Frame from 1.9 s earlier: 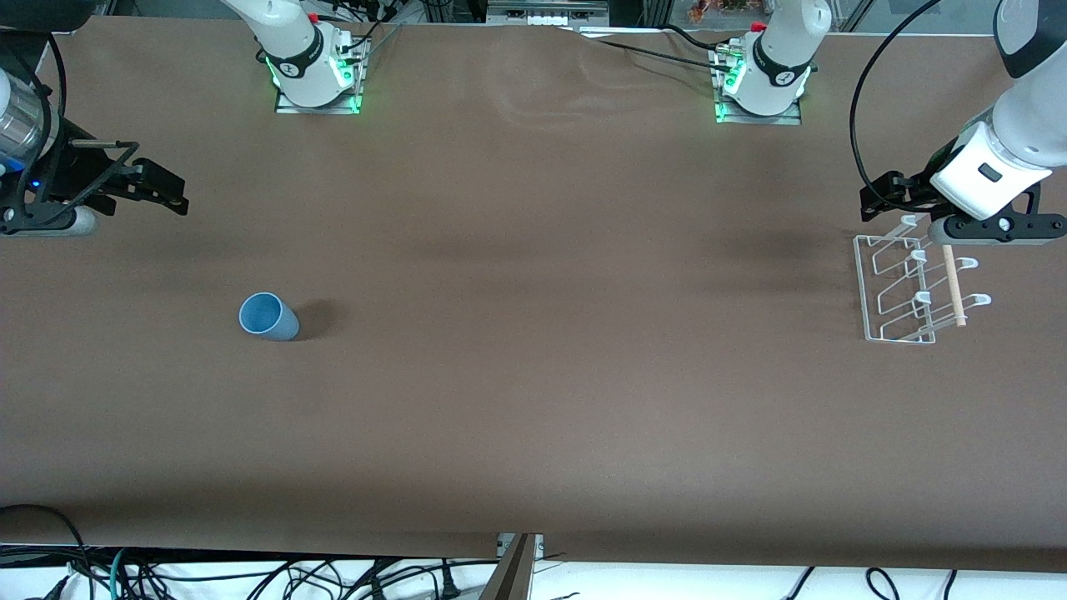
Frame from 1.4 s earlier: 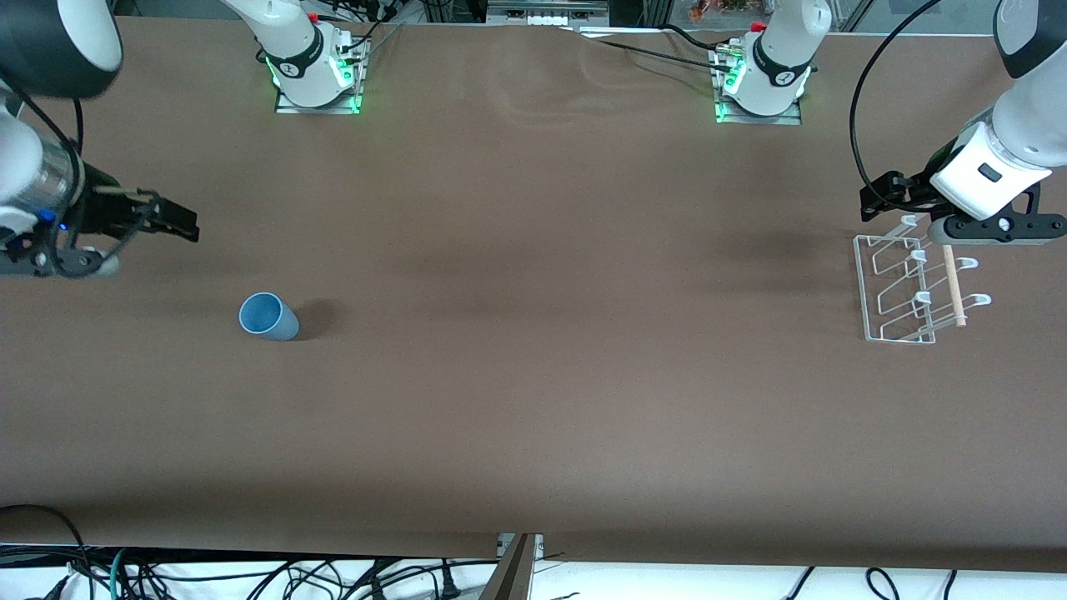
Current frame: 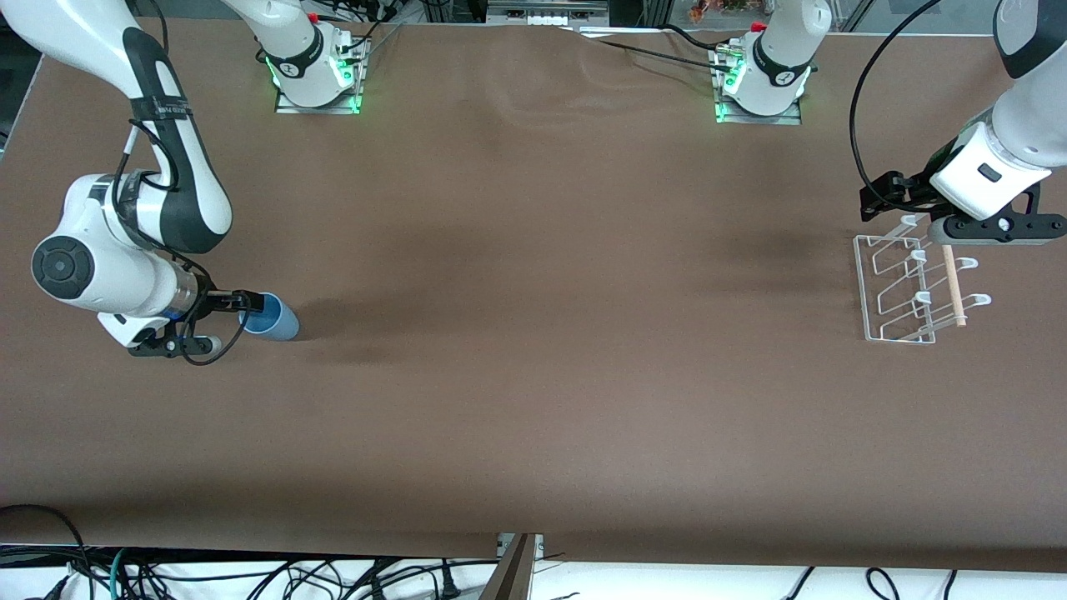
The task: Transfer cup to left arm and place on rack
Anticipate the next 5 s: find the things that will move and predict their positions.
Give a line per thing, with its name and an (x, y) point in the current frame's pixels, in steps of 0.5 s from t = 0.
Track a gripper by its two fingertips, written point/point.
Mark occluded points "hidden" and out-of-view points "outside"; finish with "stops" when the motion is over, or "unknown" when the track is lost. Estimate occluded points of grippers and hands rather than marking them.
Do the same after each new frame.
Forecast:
blue plastic cup: (268, 317) (268, 317) (283, 322) (300, 328) (348, 329) (448, 317) (545, 298) (600, 282) (622, 274) (630, 271) (634, 268)
robot's left gripper: (864, 215)/(927, 215) (864, 215)/(927, 215) (864, 215)/(927, 215) (864, 215)/(927, 215) (848, 216)/(911, 219) (800, 227)/(852, 247) (756, 240)/(789, 282) (695, 272)/(718, 325) (657, 265)/(667, 325) (650, 258)/(650, 315) (651, 247)/(645, 303)
robot's right gripper: (209, 307)/(257, 307) (221, 310)/(267, 309) (240, 312)/(262, 311) (254, 322)/(256, 322) (323, 330)/(325, 330) (437, 315)/(439, 315) (524, 292)/(526, 293) (586, 271)/(588, 272) (610, 262)/(612, 263) stops

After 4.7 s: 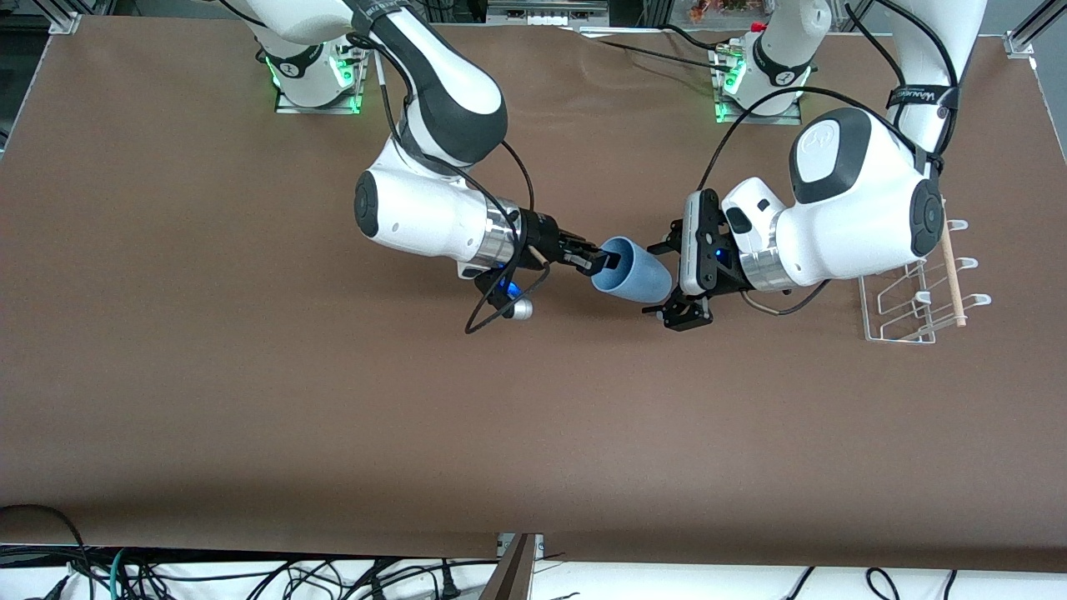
blue plastic cup: (632, 270) (635, 267) (635, 265) (635, 262) (635, 256) (643, 255) (682, 256) (743, 266) (826, 254) (893, 244) (907, 228)
robot's left gripper: (649, 254)/(646, 311) (647, 244)/(641, 300) (639, 251)/(634, 297) (639, 251)/(634, 296) (636, 247)/(630, 292) (648, 237)/(645, 285) (691, 235)/(693, 282) (757, 250)/(763, 295) (813, 232)/(823, 274) (887, 229)/(898, 270) (936, 210)/(946, 248)
robot's right gripper: (614, 260)/(615, 261) (620, 257)/(621, 258) (621, 255)/(622, 256) (620, 255)/(623, 257) (600, 253)/(625, 273) (557, 263)/(588, 291) (484, 277)/(520, 303) (333, 298)/(383, 312) (192, 297)/(254, 300) (142, 253)/(207, 258) (81, 236)/(146, 246)

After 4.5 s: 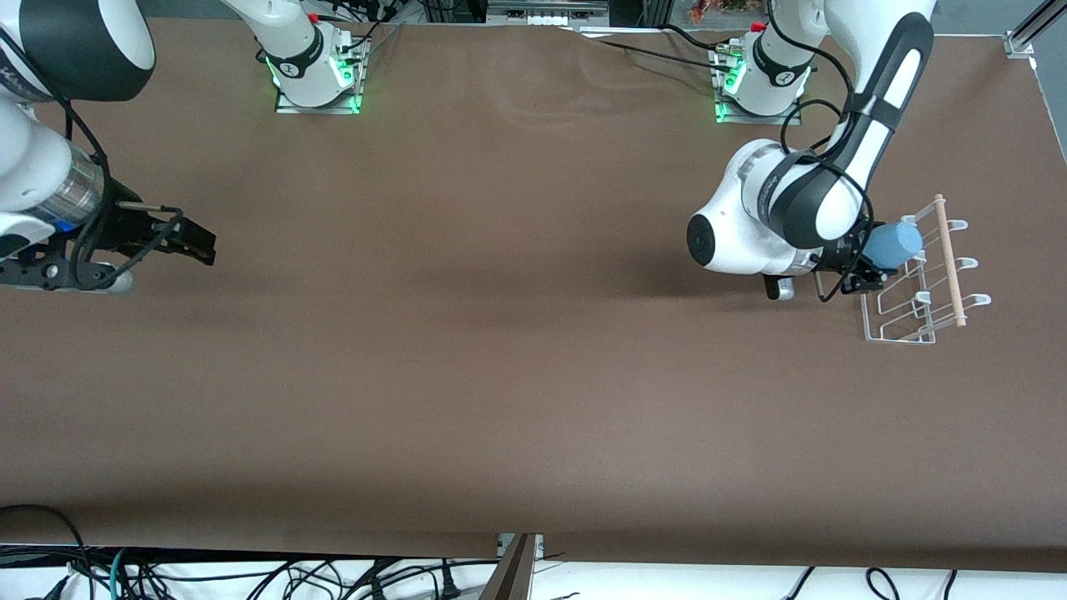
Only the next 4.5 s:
blue plastic cup: (892, 245) (907, 229) (921, 213) (925, 208) (900, 234) (895, 238) (895, 238) hidden hidden (895, 238)
robot's left gripper: (883, 229)/(894, 271) (934, 211)/(945, 250) (934, 191)/(945, 227) (928, 192)/(938, 226) (920, 192)/(932, 232) (921, 210)/(947, 247) (847, 218)/(895, 244) (770, 248)/(823, 255) (849, 279)/(911, 278) (863, 251)/(927, 249)
robot's right gripper: (144, 255)/(209, 260) (83, 237)/(148, 247) (90, 234)/(157, 240) (88, 235)/(156, 240) (87, 235)/(155, 240) (88, 237)/(156, 242) stops

